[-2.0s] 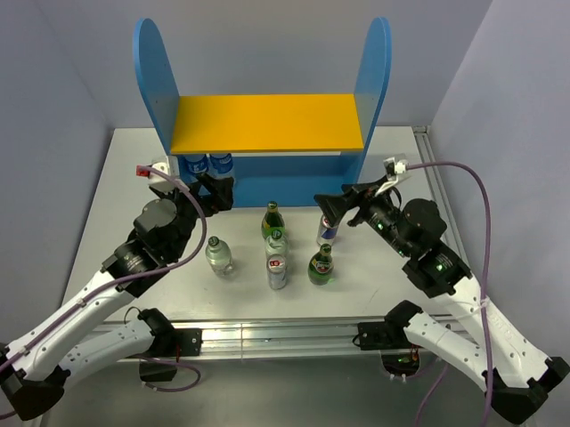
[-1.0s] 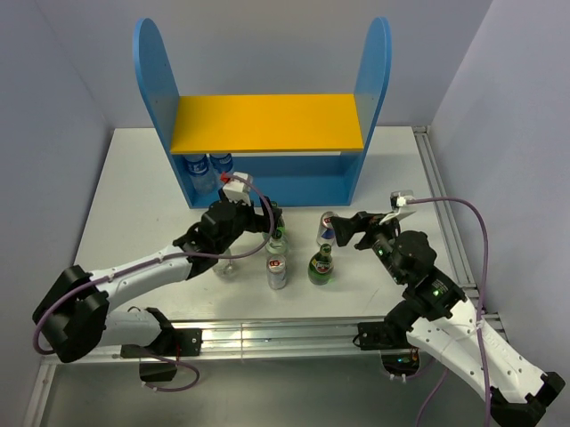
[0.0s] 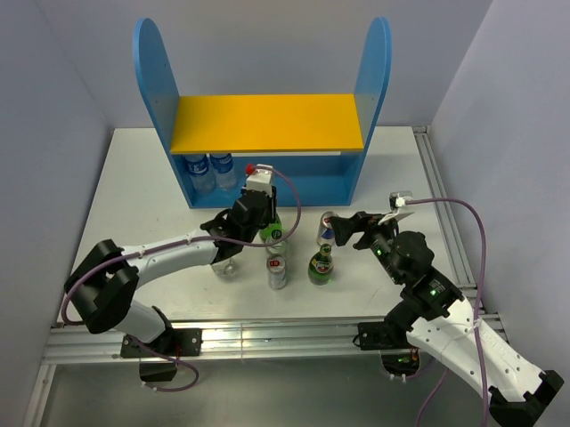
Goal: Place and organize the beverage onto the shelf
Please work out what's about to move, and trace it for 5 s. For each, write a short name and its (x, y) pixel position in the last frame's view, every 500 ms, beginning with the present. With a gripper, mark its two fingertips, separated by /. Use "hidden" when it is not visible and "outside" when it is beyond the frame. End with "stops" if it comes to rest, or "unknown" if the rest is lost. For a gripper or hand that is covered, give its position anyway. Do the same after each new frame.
green glass bottle: (271, 224) (248, 163) (211, 108) (197, 104) hidden hidden hidden (182, 98) stops
robot's left gripper: (266, 198)/(275, 199) (246, 154)/(257, 155) (185, 64)/(199, 63) (179, 72)/(190, 71) (158, 71)/(185, 66) (158, 70)/(196, 62) (204, 119)/(248, 123) (285, 236)/(311, 257) (314, 247)/(338, 268) (322, 243)/(342, 258) (328, 246)/(339, 253)
robot's right gripper: (331, 217)/(358, 214) (333, 217)/(360, 214) (334, 217)/(360, 214) (334, 218)/(361, 215) (333, 218)/(359, 215) (333, 218)/(359, 215) (337, 216)/(364, 215) (371, 210)/(398, 222) stops

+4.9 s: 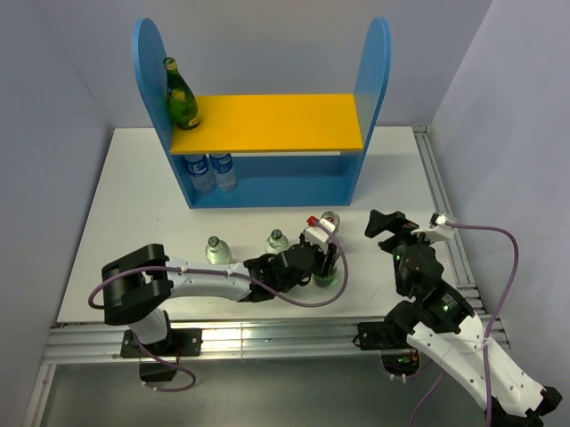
green glass bottle: (324, 266) (322, 264) (310, 242) (274, 179) (245, 128) (219, 109) (211, 100) stops
robot's left gripper: (328, 246)/(339, 253) (323, 244)/(334, 251) (310, 214)/(321, 220) (268, 144)/(281, 146) (233, 88)/(246, 88) (205, 76)/(217, 75) (195, 68)/(207, 66) (189, 68)/(222, 64) (205, 106)/(246, 105) (213, 218)/(247, 222) (195, 218)/(229, 215)
robot's right gripper: (373, 210)/(399, 224) (372, 211)/(398, 224) (372, 211)/(398, 224) (373, 211)/(399, 223) (373, 211)/(399, 223) (373, 211)/(399, 223) (371, 210)/(397, 223) (372, 211)/(398, 223) (372, 211)/(398, 223) (317, 221)/(344, 218) (272, 238)/(298, 227)

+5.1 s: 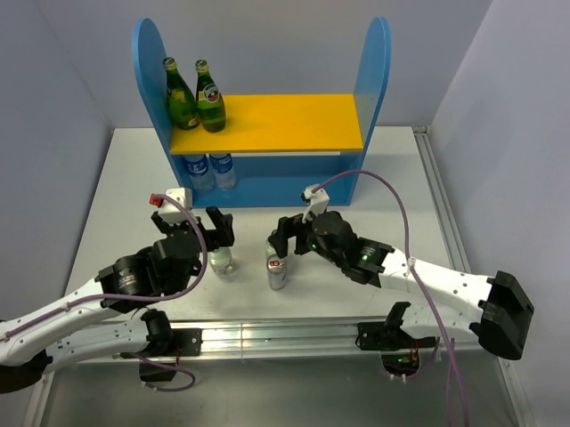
clear glass bottle: (277, 247) (277, 247) (277, 247) (278, 245) (295, 222) (310, 155) (326, 130) (332, 117) (337, 106) hidden hidden
robot's left gripper: (195, 218)/(230, 215) (193, 220)/(228, 217) (191, 222)/(226, 218) (190, 224)/(224, 220) (188, 225)/(222, 220) (186, 225)/(219, 220) (187, 227)/(221, 222) (188, 229)/(222, 225) stops
robot's right gripper: (270, 237)/(297, 227) (267, 230)/(293, 223) (266, 229)/(284, 224) (272, 223)/(281, 221) (283, 202)/(294, 199) (310, 114)/(322, 113) (323, 90)/(336, 91) (335, 75)/(347, 76) (340, 66)/(351, 68) (324, 76)/(359, 82) (329, 85)/(366, 93)

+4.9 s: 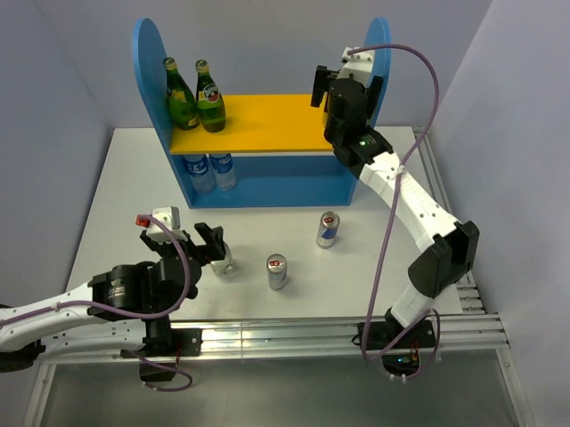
clear glass bottle: (219, 256) (219, 256) hidden hidden hidden hidden (236, 237) (247, 222) (268, 173) (284, 137) (292, 119)
robot's left gripper: (186, 232)/(220, 227) (195, 236)/(230, 233) (207, 244)/(240, 242) (206, 234)/(237, 230) (207, 235)/(229, 231) (211, 232)/(224, 230) (220, 227)/(229, 226) (239, 195)/(249, 195) (264, 138)/(275, 138) (278, 98)/(289, 99) (286, 80)/(297, 81)
robot's right gripper: (327, 84)/(363, 91) (333, 115)/(370, 123) (343, 164)/(377, 170) (344, 177)/(378, 182) (344, 181)/(378, 186) (345, 181)/(378, 186) (347, 187)/(380, 193) (348, 195)/(380, 201) (351, 197)/(382, 204) stops

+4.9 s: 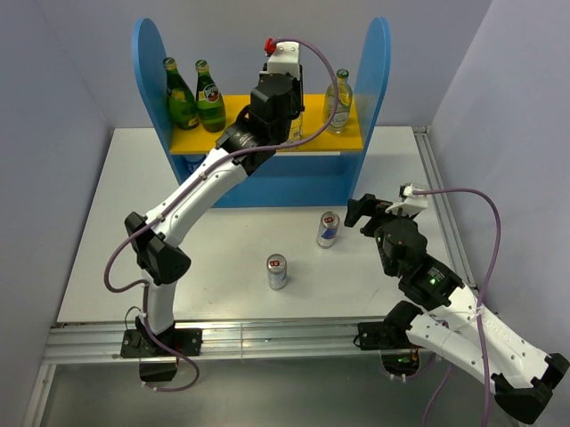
clear glass bottle: (291, 121) (300, 109) (311, 108) stops
robot's left gripper: (286, 81)/(297, 81) (295, 70)/(305, 70) (308, 68)/(323, 70) (309, 74)/(336, 78) (305, 91)/(333, 97) (293, 100)/(323, 107) (261, 217)/(288, 229) (266, 272)/(290, 283) (268, 272)/(293, 280) (274, 260)/(291, 264) (273, 223)/(290, 225)

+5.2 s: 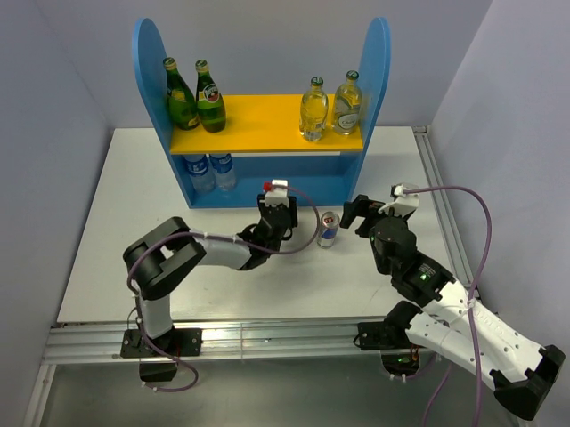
robot's left gripper: (277, 203)/(293, 204) (280, 179)/(295, 179) (281, 181)/(298, 182) (280, 179)/(302, 181) (281, 187)/(305, 190) (278, 203)/(304, 205) (250, 208)/(277, 208) (238, 216)/(264, 215) (237, 218)/(263, 217) (234, 219)/(260, 218) (229, 218)/(256, 216)
robot's right gripper: (347, 202)/(378, 208) (345, 203)/(376, 208) (344, 204)/(376, 210) (345, 204)/(376, 210) (343, 204)/(375, 210) (326, 229)/(354, 233) (315, 239)/(344, 242) (318, 223)/(346, 229) (322, 218)/(341, 223) (309, 201)/(328, 205) (313, 178)/(330, 182)

